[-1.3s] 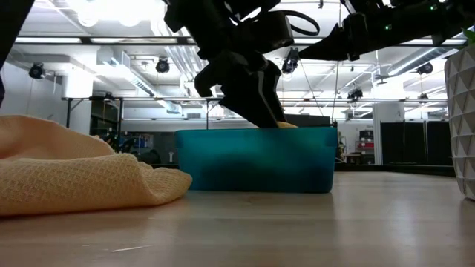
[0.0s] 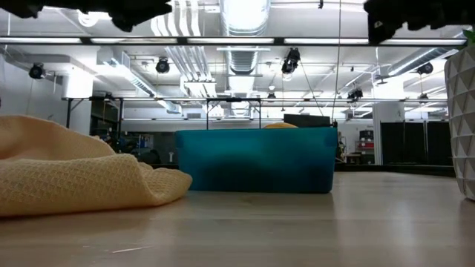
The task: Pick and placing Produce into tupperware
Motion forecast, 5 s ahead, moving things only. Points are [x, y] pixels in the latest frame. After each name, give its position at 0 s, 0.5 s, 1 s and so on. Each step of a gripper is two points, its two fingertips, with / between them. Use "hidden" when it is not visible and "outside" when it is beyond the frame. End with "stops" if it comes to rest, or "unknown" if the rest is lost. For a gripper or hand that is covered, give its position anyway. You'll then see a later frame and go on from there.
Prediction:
robot's left gripper: outside [160, 20]/[161, 13] [160, 22]/[162, 15] [163, 29]/[165, 22] [149, 30]/[148, 28] [127, 42]/[127, 42] [117, 48]/[117, 48] [112, 62]/[112, 62] [114, 69]/[114, 69] [115, 71]/[115, 71] [116, 75]/[116, 75]
robot's right gripper: [361, 6]/[361, 6] [393, 18]/[392, 18] [388, 46]/[388, 46] [385, 64]/[385, 65] [383, 63]/[383, 63] [381, 63]/[381, 63] [381, 63]/[381, 63] [378, 65]/[378, 65] stops

